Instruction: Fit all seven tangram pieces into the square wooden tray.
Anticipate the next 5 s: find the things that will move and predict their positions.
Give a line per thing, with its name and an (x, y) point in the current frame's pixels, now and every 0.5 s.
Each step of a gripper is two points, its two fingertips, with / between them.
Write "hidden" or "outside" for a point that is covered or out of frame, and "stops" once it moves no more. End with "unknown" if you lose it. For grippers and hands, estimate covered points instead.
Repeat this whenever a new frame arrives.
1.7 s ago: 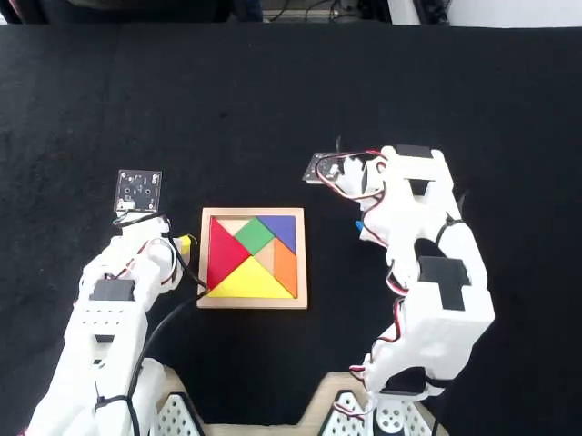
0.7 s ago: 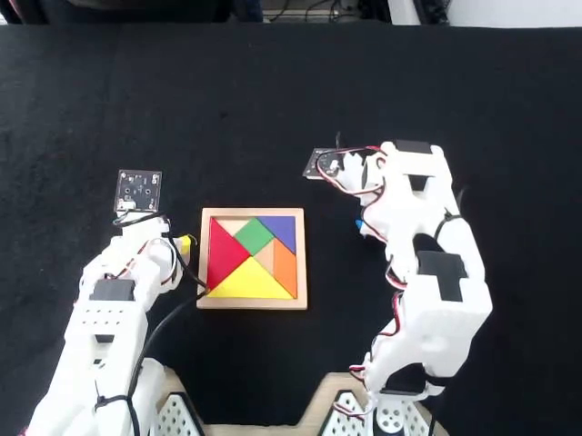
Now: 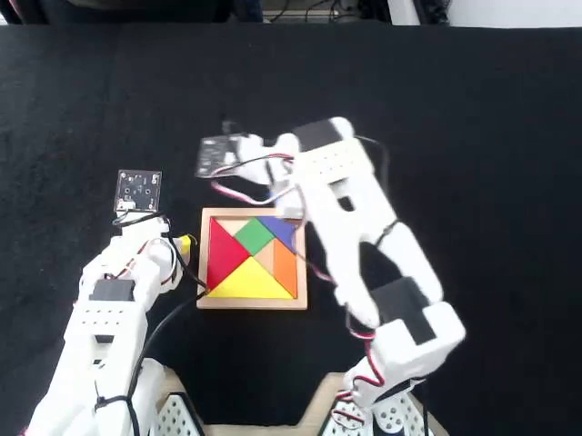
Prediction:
left gripper: (188, 238)/(158, 242) (163, 254)/(133, 260) (144, 267)/(115, 274) (147, 267)/(118, 274) stops
right gripper: (293, 215)/(294, 198) (261, 221)/(261, 205) (235, 226)/(234, 210) (231, 226)/(230, 210) (230, 228)/(229, 212) (234, 224)/(233, 207) (238, 223)/(237, 211) (239, 219)/(237, 209) (246, 242)/(244, 234) (264, 321)/(263, 314) (262, 322)/(261, 315)

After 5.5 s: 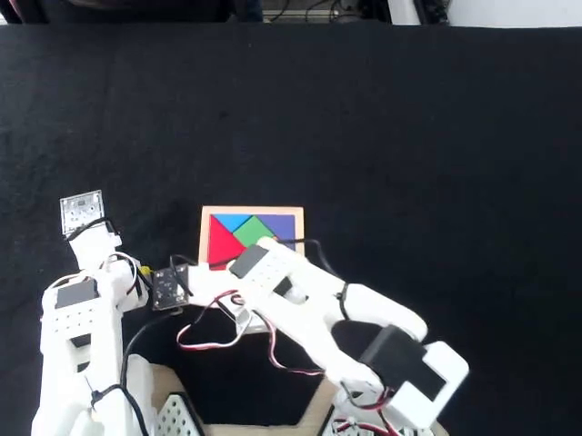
small blue triangle: (232, 221) (231, 211) (230, 202) (229, 196) (232, 189) (236, 184) stops
square wooden tray: (252, 256) (251, 246) (249, 236) (251, 229) (252, 222) (254, 219) stops
left gripper: (149, 267)/(120, 274) (149, 267)/(120, 274) (149, 267)/(120, 274) (149, 267)/(120, 274) (149, 267)/(120, 274) (149, 267)/(120, 274) (149, 267)/(120, 274) (149, 267)/(120, 274) (147, 263)/(117, 270) (147, 241)/(115, 248) (157, 169)/(114, 175)
right gripper: (256, 313)/(255, 307) (252, 303)/(251, 297) (249, 292)/(248, 286) (254, 285)/(253, 278) (247, 278)/(246, 272) (235, 279)/(234, 273) (248, 281)/(247, 275) (265, 274)/(264, 267) (283, 249)/(285, 244) (318, 217)/(323, 213) (398, 177)/(407, 175)

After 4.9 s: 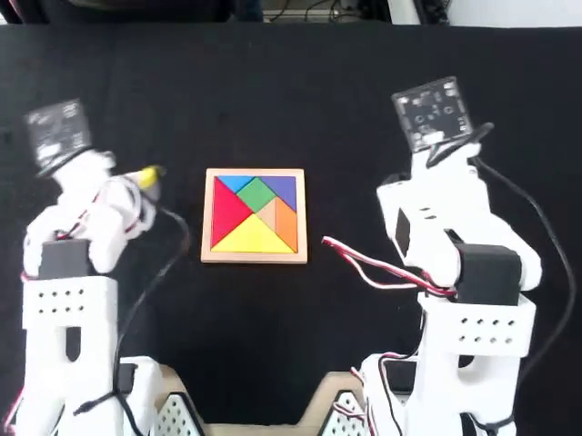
left gripper: (156, 169)/(115, 174) (161, 171)/(110, 175) (154, 218)/(116, 222) (158, 242)/(125, 246) (165, 259)/(134, 264) (171, 269)/(140, 273) (176, 277)/(146, 280) (182, 285)/(152, 287) (171, 287)/(153, 288) (159, 287)/(153, 288) (159, 287)/(153, 288)
right gripper: (393, 178)/(402, 176) (417, 172)/(426, 171) (426, 191)/(433, 190) (397, 225)/(405, 224) (359, 262)/(367, 261) (355, 272)/(363, 271) (360, 276)/(367, 275) (364, 279)/(371, 278) stops

